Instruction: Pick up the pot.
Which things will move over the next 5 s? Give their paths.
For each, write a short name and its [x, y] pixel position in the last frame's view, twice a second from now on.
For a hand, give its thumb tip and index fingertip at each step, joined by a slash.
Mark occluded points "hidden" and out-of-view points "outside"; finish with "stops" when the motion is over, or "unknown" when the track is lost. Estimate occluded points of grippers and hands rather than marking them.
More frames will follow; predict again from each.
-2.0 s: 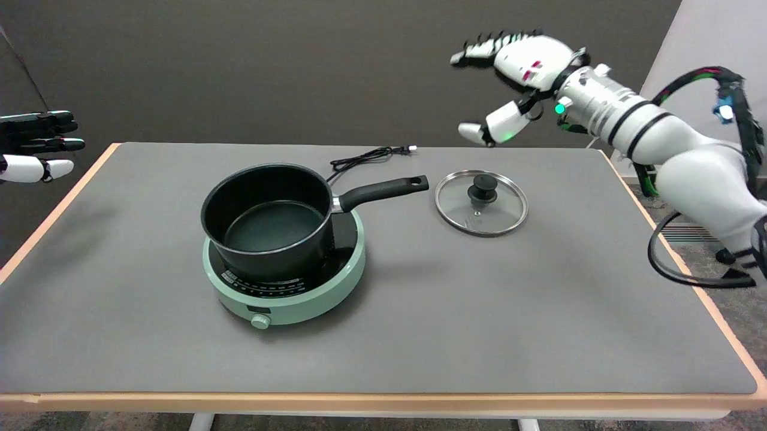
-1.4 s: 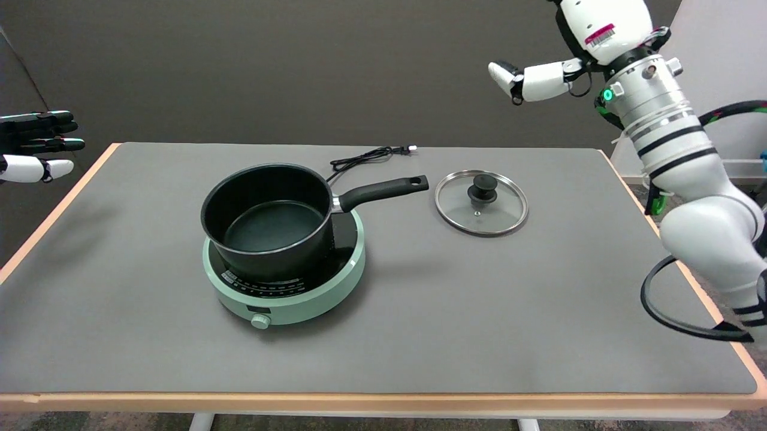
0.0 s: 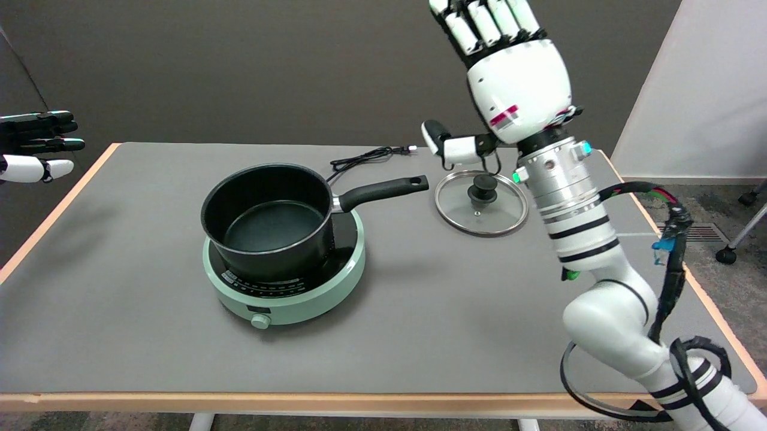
right robot hand: [424, 125]/[433, 0] [401, 147]/[404, 13] [379, 165]/[372, 35] [371, 185]/[360, 61] [423, 219]/[369, 89] [424, 221]/[372, 87] [419, 212]/[355, 74] [405, 209]/[344, 84] [385, 215]/[332, 97] [371, 222]/[332, 103] [370, 223]/[343, 104]

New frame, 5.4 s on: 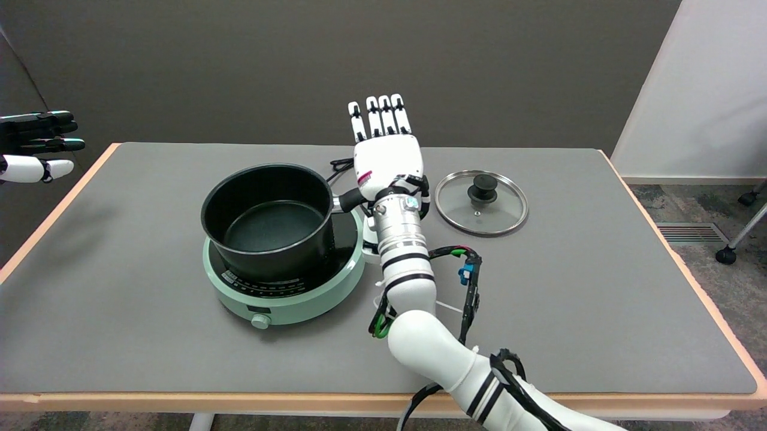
black saucepan with handle: [278, 220] [278, 220] [278, 220] [278, 220] [278, 220] [278, 220] [277, 220] [277, 219] [277, 215] [283, 205] [289, 194]
right robot hand: [369, 224]/[352, 104] [366, 226]/[352, 114] [367, 225]/[357, 121] [368, 225]/[354, 126] [367, 225]/[354, 139] [366, 225]/[355, 155] [362, 220]/[358, 170] [358, 214]/[362, 186] [362, 204]/[363, 189] [356, 204]/[369, 188] [364, 196]/[374, 183]

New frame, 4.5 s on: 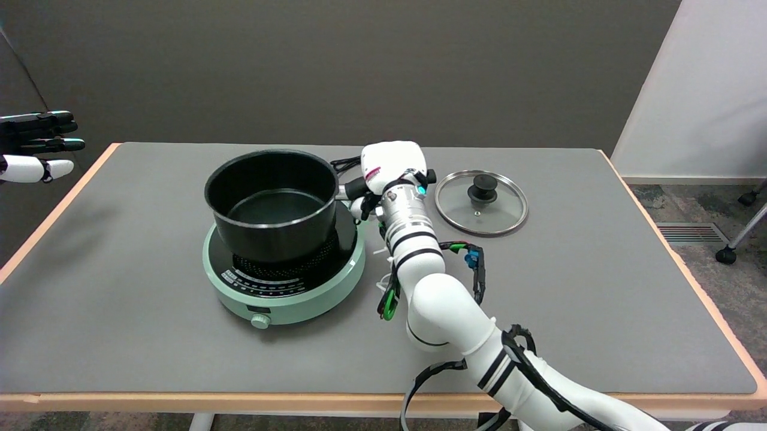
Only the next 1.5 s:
black saucepan with handle: [283, 205] [289, 194] [294, 178] [322, 164]
right robot hand: [356, 204]/[369, 188] [364, 196]/[374, 183] [370, 181]/[380, 168] [401, 170]/[412, 156]

